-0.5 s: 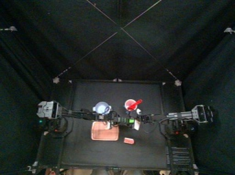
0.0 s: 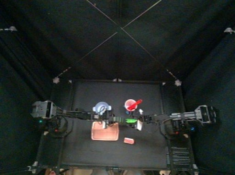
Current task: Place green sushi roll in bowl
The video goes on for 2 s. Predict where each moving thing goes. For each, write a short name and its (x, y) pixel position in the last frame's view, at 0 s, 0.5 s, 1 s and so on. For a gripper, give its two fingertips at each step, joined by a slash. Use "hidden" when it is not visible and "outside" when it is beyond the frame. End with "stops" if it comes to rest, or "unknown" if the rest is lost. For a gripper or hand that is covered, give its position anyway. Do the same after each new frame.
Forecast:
green sushi roll: (118, 119) (105, 110) (103, 107) stops
robot's left gripper: (120, 117)/(119, 124) (108, 109)/(109, 117) (102, 104)/(104, 111) stops

